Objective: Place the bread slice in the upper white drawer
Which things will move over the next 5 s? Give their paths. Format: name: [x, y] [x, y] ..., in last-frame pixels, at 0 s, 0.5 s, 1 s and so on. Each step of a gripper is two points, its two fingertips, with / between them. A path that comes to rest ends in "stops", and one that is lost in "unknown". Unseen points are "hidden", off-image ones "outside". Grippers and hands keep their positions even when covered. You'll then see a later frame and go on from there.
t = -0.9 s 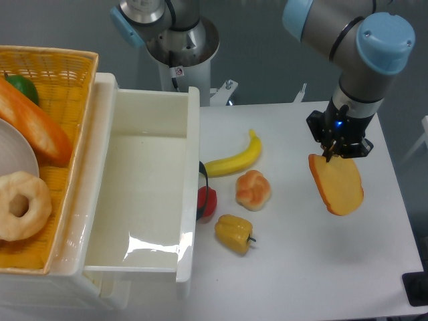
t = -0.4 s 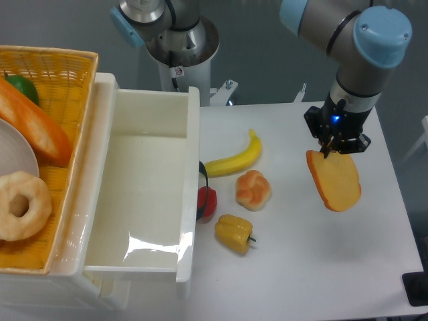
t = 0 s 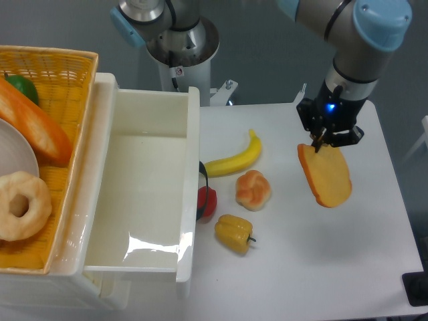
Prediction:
bread slice: [326, 175] [302, 173] [270, 174] [227, 171] [191, 171] [163, 174] [135, 177] [130, 173] stops
gripper: [319, 148]/[319, 148] [292, 147]/[292, 147] [258, 145]/[258, 145] [214, 147]/[214, 147] [167, 137]/[167, 137] [143, 142]/[143, 142] [163, 159]/[123, 130] [180, 162]/[138, 135] [255, 159]/[208, 137] [312, 154]/[267, 139] [339, 160]/[299, 142]

